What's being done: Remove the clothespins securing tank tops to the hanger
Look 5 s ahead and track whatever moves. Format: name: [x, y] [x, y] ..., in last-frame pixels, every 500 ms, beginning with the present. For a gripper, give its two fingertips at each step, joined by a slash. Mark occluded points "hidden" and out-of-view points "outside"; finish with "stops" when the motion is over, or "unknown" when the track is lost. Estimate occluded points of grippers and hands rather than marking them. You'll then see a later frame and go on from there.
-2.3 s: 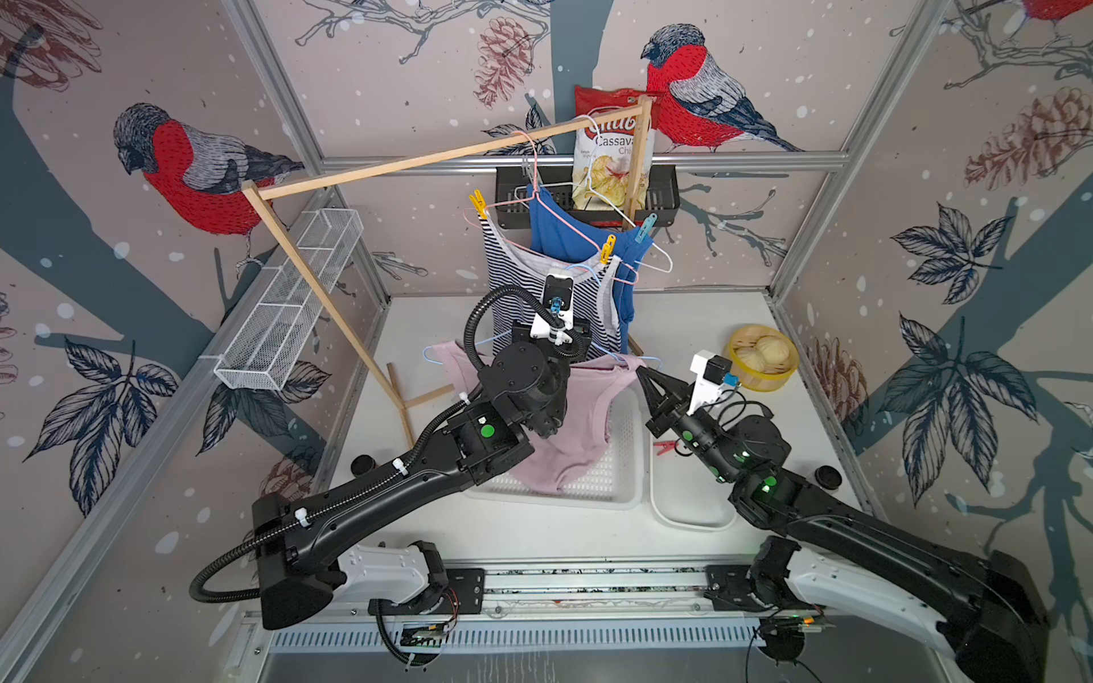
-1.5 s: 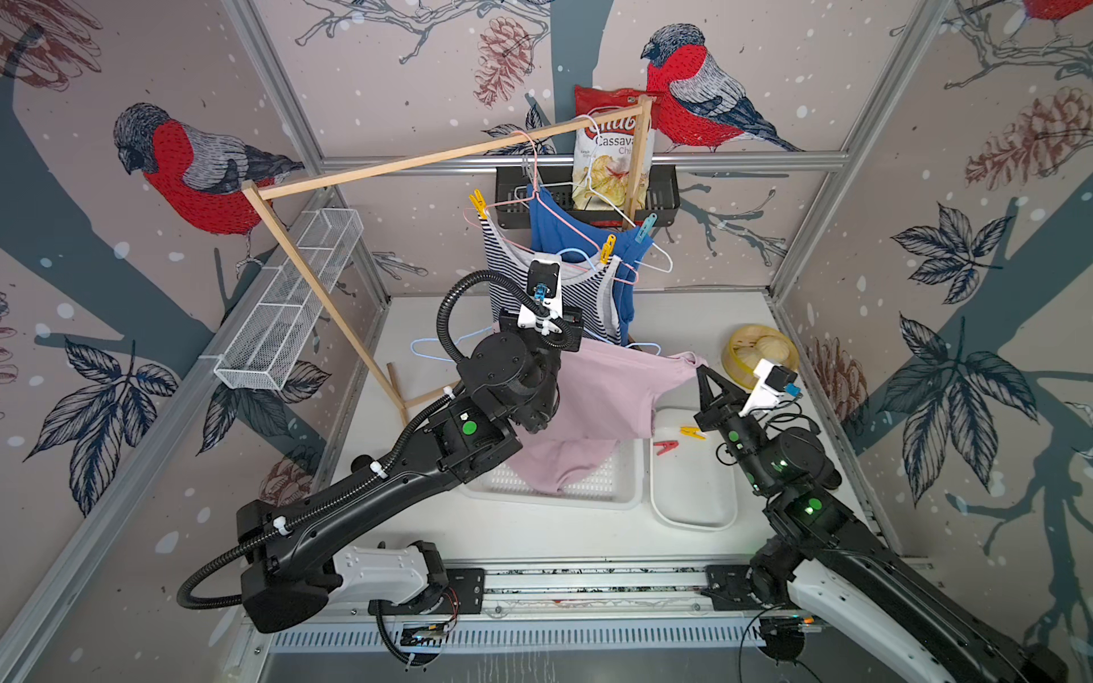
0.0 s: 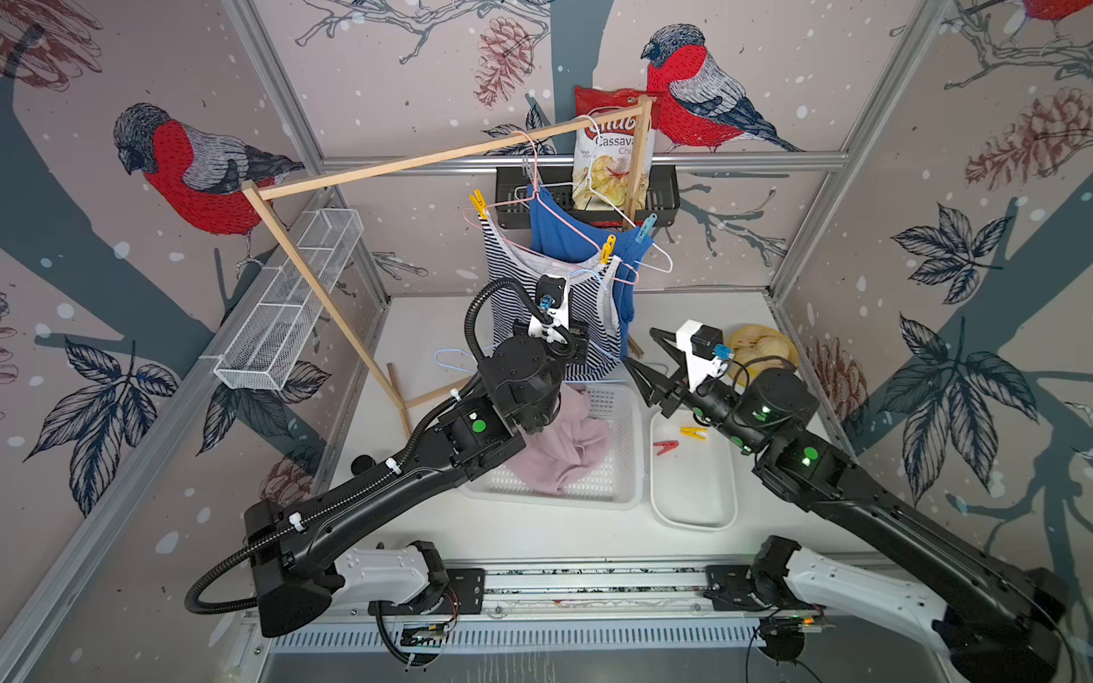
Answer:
pink tank top: [552, 435] [552, 435] [552, 435] [550, 435] [548, 439] [550, 422] [553, 423] [537, 422] [519, 422] [523, 430] [547, 443]
light blue wire hanger: [535, 353] [537, 353] [543, 349] [565, 347] [574, 347] [591, 341] [606, 350] [617, 360] [628, 367] [649, 355] [641, 323]
robot's left gripper: [564, 290]/[568, 291] [566, 294]/[570, 295] [574, 288]/[578, 290] [535, 283]/[598, 299] [447, 320]/[511, 319] [446, 358]/[502, 356] [492, 363]/[543, 373] [516, 358]/[519, 358] [468, 348]/[471, 348] [484, 359]/[487, 359] [555, 393]/[557, 394]
robot's right gripper: [625, 357]/[651, 332] [594, 352]/[602, 325] [587, 358]/[588, 354] [598, 364]/[599, 362] [606, 361]/[606, 359] [625, 347]/[625, 345] [646, 356]/[646, 353] [651, 362]/[652, 360] [663, 382]/[664, 379] [680, 373]/[681, 371] [670, 340]/[671, 338]

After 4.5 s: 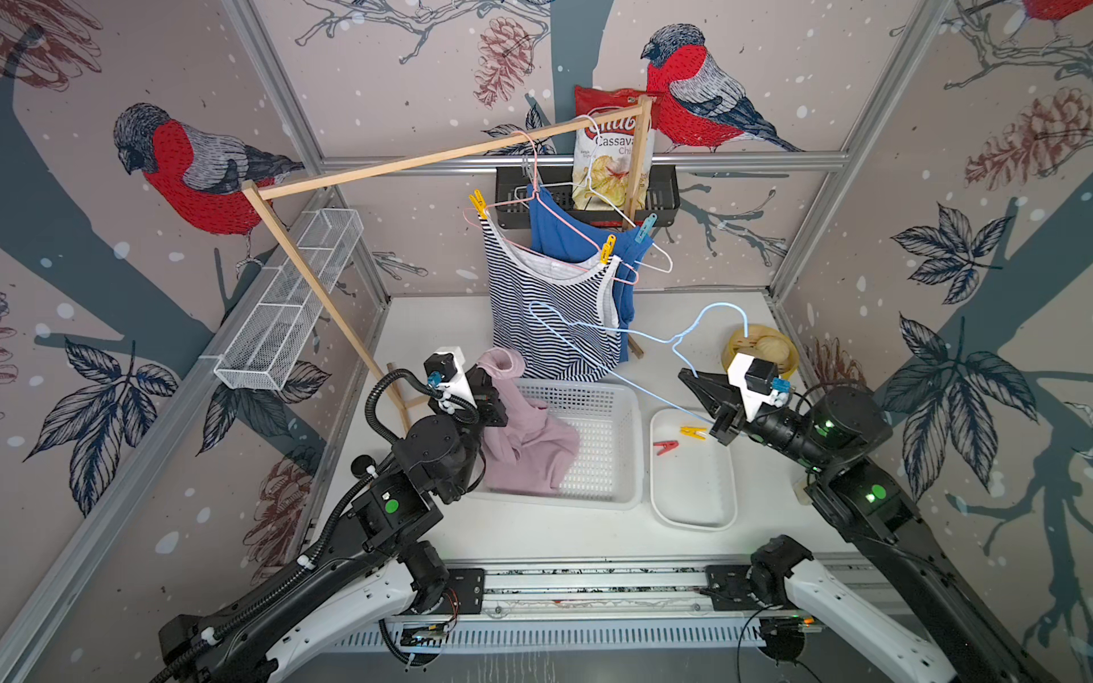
pink tank top: [523, 430] [547, 443] stops
light blue wire hanger: [649, 355] [641, 323] [618, 319] [621, 332] [623, 370] [621, 402] [621, 409] [618, 396] [583, 344] [497, 291] [428, 275]
robot's left gripper: [484, 359]/[487, 359] [555, 393]/[557, 394] [559, 422]/[562, 424] [534, 390]/[577, 412] [484, 357]/[536, 387] [550, 382]/[574, 438] [568, 412]/[575, 442] [563, 424]/[564, 427] [524, 398]/[526, 400] [470, 364]/[473, 365] [436, 362]/[439, 362]
robot's right gripper: [680, 373]/[681, 371] [670, 340]/[671, 338] [655, 333]/[656, 330] [658, 338]/[659, 336] [656, 376]/[656, 373] [658, 397]/[658, 395] [661, 405]/[660, 402] [661, 412]/[660, 392] [670, 433]/[674, 369] [660, 399]/[675, 340] [638, 386]/[655, 331]

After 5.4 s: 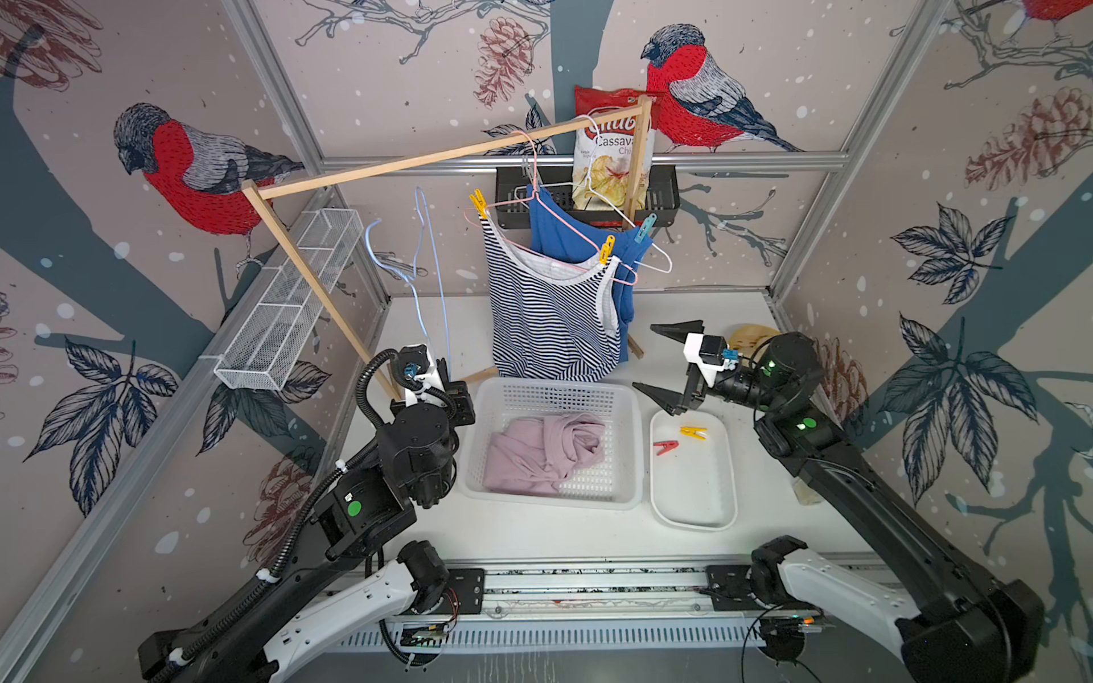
light blue wire hanger: [417, 280] [350, 248] [348, 245] [347, 245] [350, 256] [355, 271] [355, 277] stops
yellow clothespin: [608, 249] [608, 249] [608, 249] [608, 249] [608, 249] [608, 249] [608, 249] [608, 249] [598, 257] [582, 267] [567, 275]
robot's left gripper: [438, 362]/[441, 361] [390, 318]/[393, 318] [386, 296]/[389, 296] [387, 308]/[390, 307] [365, 329]/[415, 318] [343, 341]/[403, 324] [333, 359]/[399, 346] [384, 332]/[446, 346] [439, 295]/[490, 313] [488, 292]/[536, 307] [509, 295]/[556, 309]
robot's right gripper: [634, 382]/[651, 329] [635, 353]/[659, 311] [639, 344]/[667, 311] [639, 343]/[668, 313] [638, 339]/[667, 310] [650, 317]/[685, 290] [640, 283]/[679, 256] [609, 268]/[648, 240] [576, 294]/[609, 261] [563, 320]/[586, 277] [563, 328]/[577, 287]

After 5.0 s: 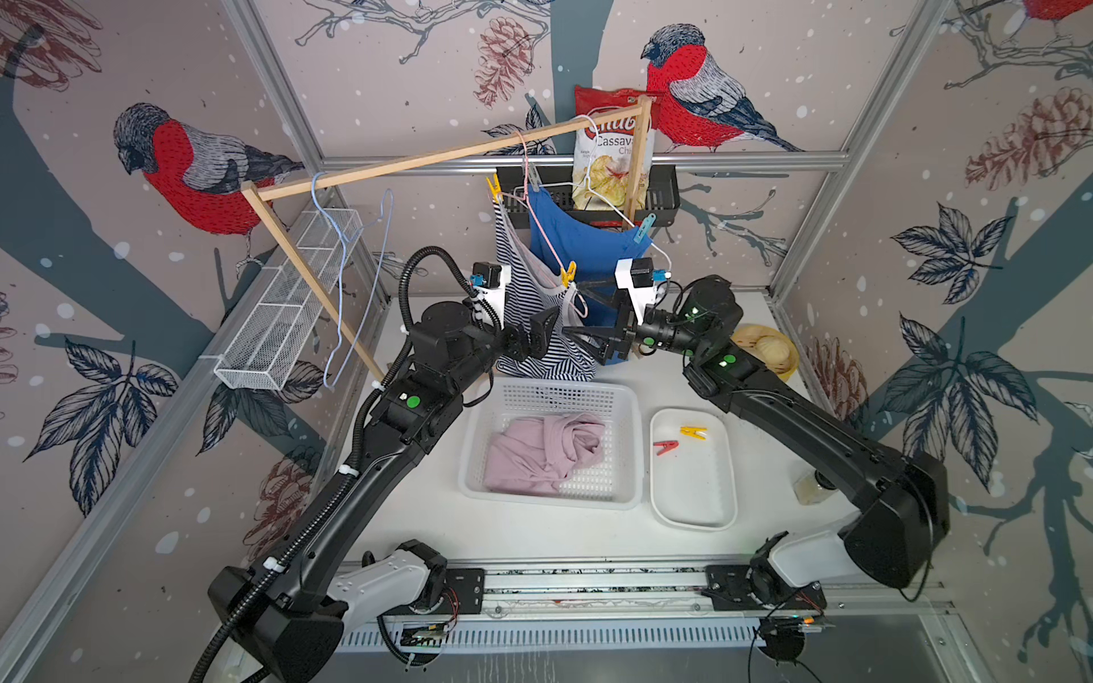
striped tank top: [538, 311] [535, 311] [532, 310] [530, 308] [528, 307] [524, 305] [516, 305] [517, 311] [527, 322] [528, 348] [557, 389]
pink wire hanger: [533, 224] [527, 225] [522, 225] [519, 225] [514, 223] [504, 218] [489, 213] [499, 221] [505, 210] [500, 214] [564, 283]
yellow clothespin: [494, 190] [495, 190] [495, 189] [495, 184] [495, 180] [496, 175] [503, 164] [539, 162] [575, 144] [585, 143] [642, 227]
yellow clothespin: [567, 275] [554, 278] [542, 281] [536, 282] [525, 280] [501, 275] [469, 269] [452, 301] [427, 312] [406, 329] [466, 363]
robot's left gripper: [509, 295]/[556, 309] [515, 302]/[560, 319] [516, 299]/[563, 322] [501, 310]/[551, 324] [506, 302]/[542, 310] [500, 291]/[503, 292] [471, 286]/[474, 287] [462, 323]/[465, 324] [427, 328]/[430, 330] [422, 349]/[425, 351] [478, 375]/[481, 378]
robot's right gripper: [563, 328]/[577, 287] [561, 329]/[559, 296] [560, 327]/[548, 295] [561, 319]/[544, 292] [556, 321]/[541, 295] [572, 315]/[561, 287] [587, 322]/[588, 289] [596, 327]/[606, 295] [603, 324]/[618, 294] [621, 320]/[642, 294] [634, 319]/[658, 302]

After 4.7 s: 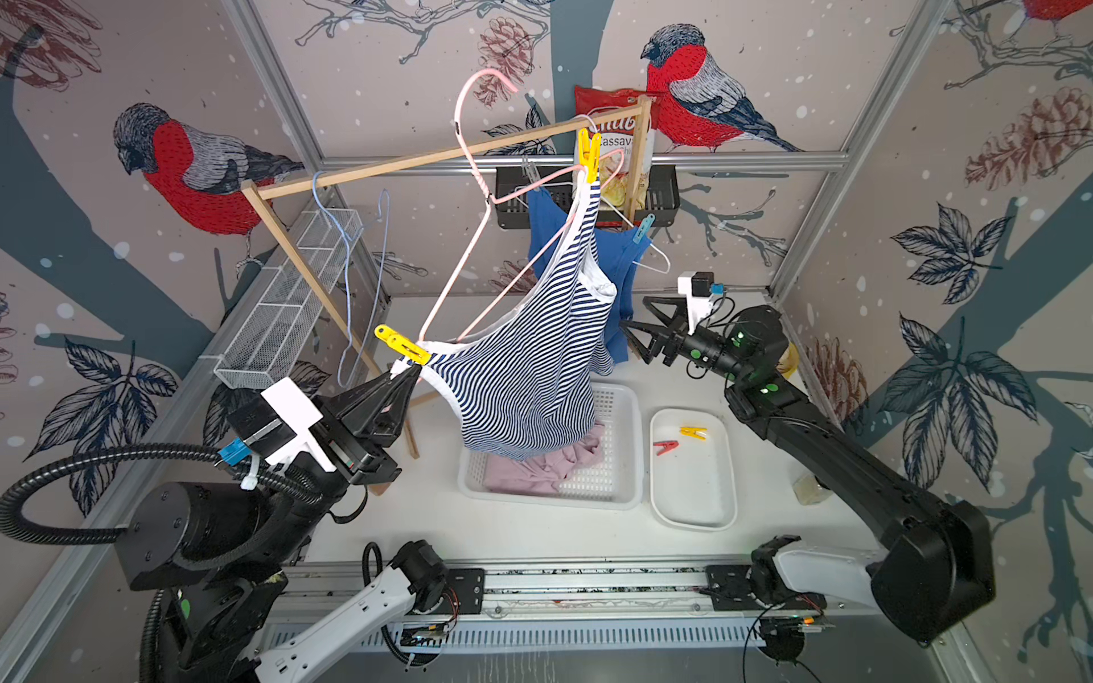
striped tank top: [529, 355] [576, 412] [566, 412] [557, 412] [541, 414] [550, 411] [565, 426] [577, 441] stops
pink wire hanger: [500, 227] [606, 321] [592, 315] [577, 309] [566, 305] [564, 307] [593, 336] [620, 360] [630, 372] stops
yellow clothespin: [589, 154] [676, 277] [658, 275] [641, 274] [626, 283] [618, 282] [657, 320] [693, 355] [702, 376] [704, 372] [706, 366]
yellow clothespin: [403, 345] [507, 376] [499, 366] [492, 355] [482, 343] [484, 347] [503, 367] [521, 379] [528, 382] stops
robot's left gripper: [418, 359]/[421, 362] [508, 390]/[510, 393] [517, 367]/[519, 369] [494, 375]/[495, 377] [478, 350]/[480, 352] [479, 359]/[480, 361] [501, 377]/[502, 379] [515, 390]/[516, 393] stops
robot's right gripper: [622, 322]/[644, 300] [645, 323]/[670, 312] [636, 355]/[660, 352] [589, 368]/[611, 355] [554, 404]/[569, 379] [607, 402]/[630, 391] [685, 350]/[712, 335] [700, 347]/[707, 318] [709, 368]/[708, 334] [707, 378]/[705, 349] [702, 366]/[702, 364]

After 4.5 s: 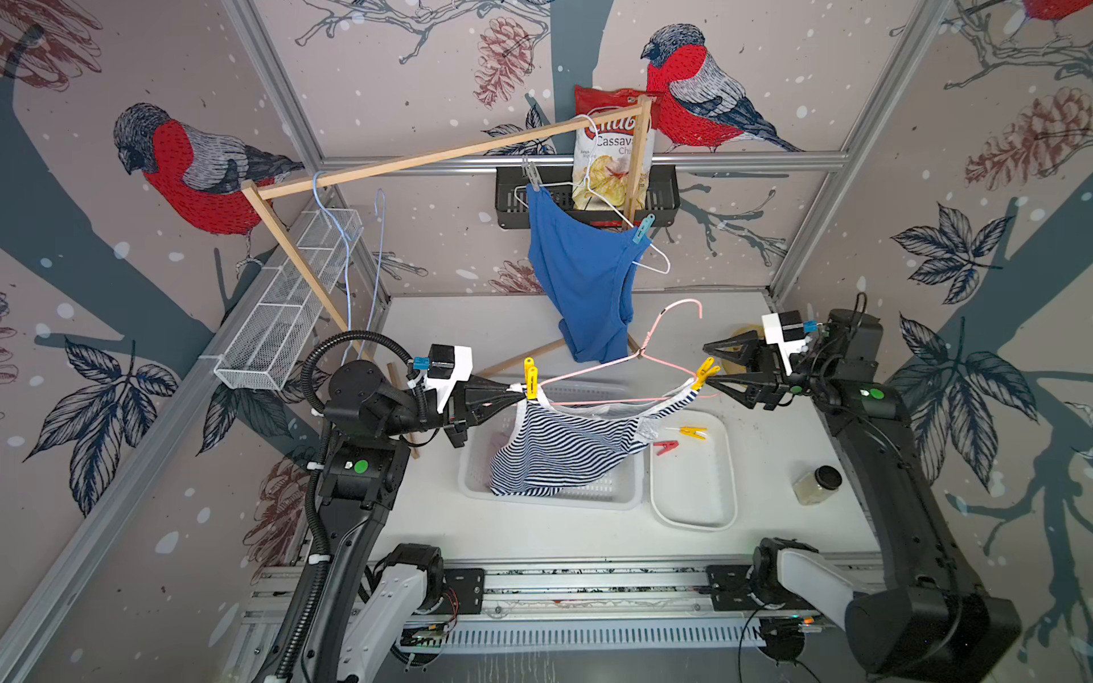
striped tank top: [576, 446] [577, 445] [578, 444] [574, 434] [565, 420] [564, 418] [564, 420] [564, 420] [564, 420] [566, 423] [568, 429]
pink wire hanger: [630, 369] [631, 370] [631, 371] [618, 350] [598, 327] [591, 321] [592, 325] [591, 327] [589, 327] [594, 332] [604, 337]
yellow clothespin: [704, 372] [706, 366] [708, 360] [712, 355] [713, 350] [716, 377] [702, 415] [685, 435] [686, 447] stops
yellow clothespin: [531, 379] [530, 380] [530, 382] [523, 372] [509, 359] [505, 358] [507, 362] [507, 365] [507, 364] [512, 367] [522, 371]
robot's left gripper: [522, 389]/[523, 392] [522, 389]/[523, 391] [522, 391]/[522, 393] [517, 383]/[518, 386] [502, 362]/[503, 364] [502, 371]/[503, 373] [502, 375]/[504, 377] [503, 376]/[504, 379] [502, 375]/[504, 377] [504, 376]/[506, 378] [518, 384]/[519, 386]
robot's right gripper: [707, 378]/[705, 349] [702, 366]/[702, 364] [707, 355]/[707, 351] [716, 341]/[716, 338] [716, 319]/[717, 317] [727, 363]/[729, 363] [703, 401]/[706, 401] [690, 419]/[693, 419] [678, 428]/[693, 433] [678, 381]/[701, 382] [629, 318]/[654, 302]

